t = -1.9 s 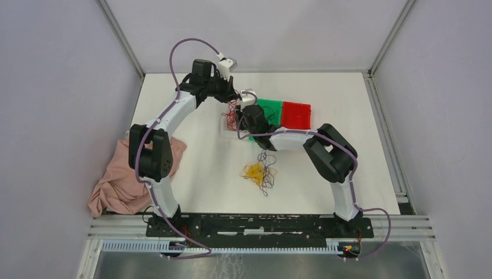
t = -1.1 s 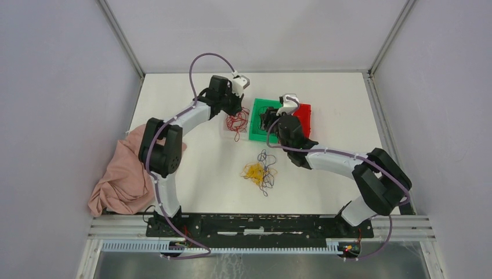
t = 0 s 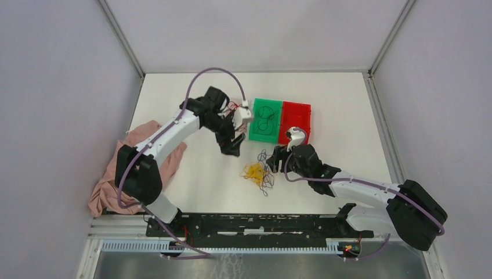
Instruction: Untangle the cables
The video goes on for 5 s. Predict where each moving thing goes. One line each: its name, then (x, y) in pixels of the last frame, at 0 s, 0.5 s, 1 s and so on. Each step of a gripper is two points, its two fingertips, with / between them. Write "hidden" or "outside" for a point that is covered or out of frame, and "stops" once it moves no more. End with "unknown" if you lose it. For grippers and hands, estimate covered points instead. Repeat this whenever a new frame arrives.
dark purple cable: (266, 171) (266, 171) (266, 171) (257, 170) (246, 167) (246, 166) (248, 165) (250, 165) (253, 165) stops
yellow cable: (254, 173) (255, 173) (256, 173) (253, 167) (249, 160) (251, 159) (253, 157) (259, 142) (264, 127) stops
yellow cable: (255, 174) (256, 175) (257, 175) (254, 170) (249, 164) (253, 165) (256, 164) (263, 168) (269, 171) (271, 169) (273, 167)
robot's left gripper: (235, 139)/(240, 155) (243, 163)/(244, 176) (247, 169)/(247, 170) (244, 158)/(244, 158) (248, 141)/(248, 141) (252, 135)/(252, 135) (255, 136)/(255, 136) (259, 121)/(259, 121) (259, 96)/(259, 96) (236, 49)/(236, 49) (256, 101)/(256, 101)
robot's right gripper: (267, 160)/(280, 157) (265, 166)/(275, 163) (268, 162)/(275, 161) (273, 158)/(281, 156) (259, 157)/(270, 149) (249, 145)/(259, 134) (250, 134)/(261, 126) (256, 143)/(268, 137) (267, 157)/(278, 153) (276, 167)/(287, 163) (266, 148)/(280, 137)

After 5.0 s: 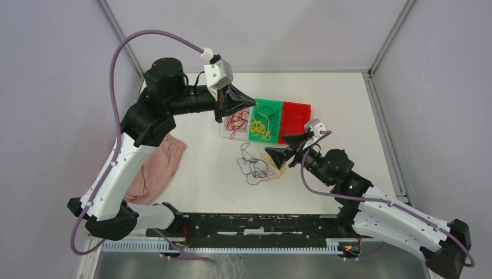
yellow cable: (261, 127) (258, 135) (255, 141) (254, 138) (255, 134) (258, 130) (261, 128) (259, 146) (259, 148) stops
robot's left gripper: (256, 102)/(256, 102) (253, 120)/(253, 120) (252, 119)/(252, 119) (253, 116)/(253, 116) (255, 116)/(255, 116) (261, 114)/(261, 114) (259, 108)/(259, 108) (236, 67)/(236, 67) (245, 134)/(248, 141) (228, 129)/(233, 143) (223, 136)/(228, 149)
robot's right gripper: (265, 148)/(280, 137) (251, 136)/(262, 121) (260, 148)/(271, 133) (258, 146)/(270, 133) (253, 135)/(266, 124) (257, 126)/(272, 118) (259, 131)/(274, 126) (272, 154)/(285, 150) (273, 151)/(286, 146) (259, 153)/(269, 146) (252, 151)/(259, 145)

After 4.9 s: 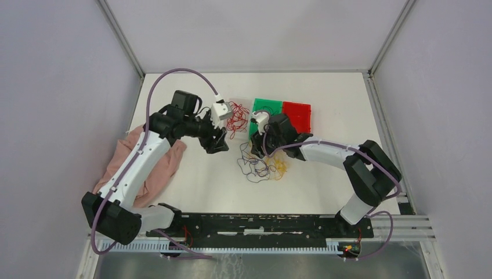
dark purple cable: (254, 165) (254, 165) (254, 165) (254, 165) (256, 167) (254, 168) (246, 174) (243, 176) (244, 175) (244, 173) (243, 171)
yellow cable: (261, 150) (262, 152) (262, 152) (261, 152) (256, 150) (249, 149) (247, 154) (241, 154) (242, 145) (249, 131) (256, 118)
yellow cable: (278, 166) (278, 166) (278, 166) (278, 166) (277, 165) (272, 164) (262, 168) (260, 171) (257, 169) (254, 165) (252, 161)
robot's left gripper: (223, 136)/(229, 149) (221, 140)/(227, 154) (223, 139)/(227, 153) (223, 139)/(227, 154) (222, 140)/(227, 155) (228, 138)/(231, 158) (245, 140)/(248, 158) (244, 142)/(244, 142) (245, 127)/(245, 127) (250, 117)/(250, 117) (244, 86)/(244, 86)
robot's right gripper: (252, 151)/(259, 144) (252, 143)/(252, 143) (256, 145)/(263, 139) (262, 157)/(270, 150) (262, 149)/(262, 149) (255, 140)/(255, 140) (248, 144)/(248, 144) (250, 147)/(250, 146) (249, 142)/(260, 130) (244, 135)/(255, 124) (252, 141)/(255, 139)

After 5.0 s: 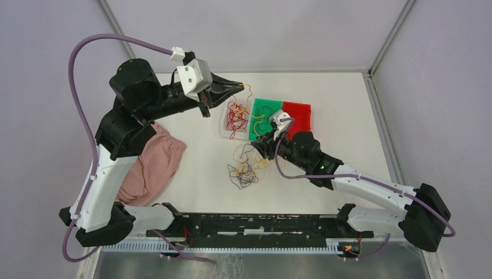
yellow cable: (255, 118) (270, 123) (267, 123) (262, 123) (260, 123) (257, 121) (257, 120) (257, 120) (258, 119) (258, 119) (262, 119)
robot's left gripper: (244, 86)/(244, 86) (242, 132)/(246, 145) (250, 132)/(255, 148) (252, 129)/(256, 141) (251, 138)/(256, 150) (253, 144)/(257, 156) (256, 146)/(256, 146) (254, 138)/(254, 138) (261, 125)/(261, 125) (262, 129)/(262, 129) (249, 110)/(259, 130)
robot's right gripper: (251, 142)/(255, 138) (256, 132)/(256, 132) (250, 133)/(250, 133) (245, 131)/(245, 130) (240, 133)/(240, 133) (235, 130)/(235, 130) (230, 131)/(232, 128) (254, 159)/(259, 141) (256, 153)/(268, 133) (245, 136)/(258, 119) (264, 118)/(264, 118)

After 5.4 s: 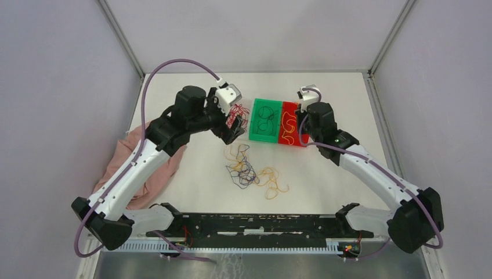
yellow cable: (257, 171) (257, 171) (257, 171) (257, 171) (257, 171) (257, 171) (256, 170) (249, 167) (243, 166) (242, 165) (241, 159)
robot's left gripper: (228, 112)/(244, 130) (205, 100)/(223, 114) (202, 97)/(219, 111) (202, 98)/(219, 112) (209, 115)/(223, 130) (209, 118)/(222, 133) (211, 121)/(223, 137) (227, 134)/(232, 156) (236, 143)/(238, 156) (237, 147)/(237, 147) (235, 140)/(235, 140)
robot's right gripper: (298, 117)/(298, 117) (299, 111)/(299, 111) (292, 116)/(306, 113) (282, 126)/(295, 122) (269, 173)/(280, 165) (269, 171)/(272, 169) (268, 167)/(268, 167) (250, 149)/(250, 149) (240, 148)/(240, 148) (238, 149)/(238, 149) (238, 140)/(239, 137)

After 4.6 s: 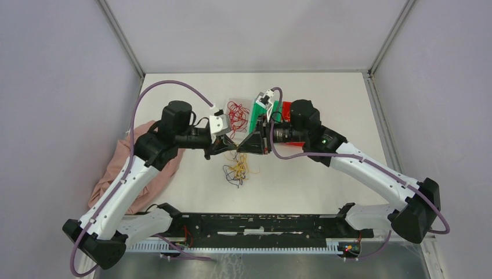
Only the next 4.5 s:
dark purple cable: (234, 173) (234, 171) (233, 170) (234, 170) (240, 173) (239, 170) (241, 169) (244, 169) (239, 170) (232, 170)
yellow cable: (241, 165) (241, 158) (239, 152) (237, 150) (237, 147) (233, 137) (230, 116) (226, 92) (216, 95) (206, 106)
robot's left gripper: (237, 147)/(237, 147) (235, 139)/(235, 139) (235, 125)/(235, 125) (237, 118)/(237, 118) (235, 105)/(235, 105) (237, 84)/(237, 84) (222, 55)/(222, 55) (211, 30)/(211, 30) outside outside
robot's right gripper: (237, 149)/(237, 149) (243, 137)/(243, 133) (255, 135)/(259, 125) (229, 144)/(233, 135) (227, 150)/(232, 143) (223, 154)/(228, 148) (232, 166)/(237, 159) (238, 167)/(244, 161) (242, 170)/(250, 162) (236, 155)/(244, 144)

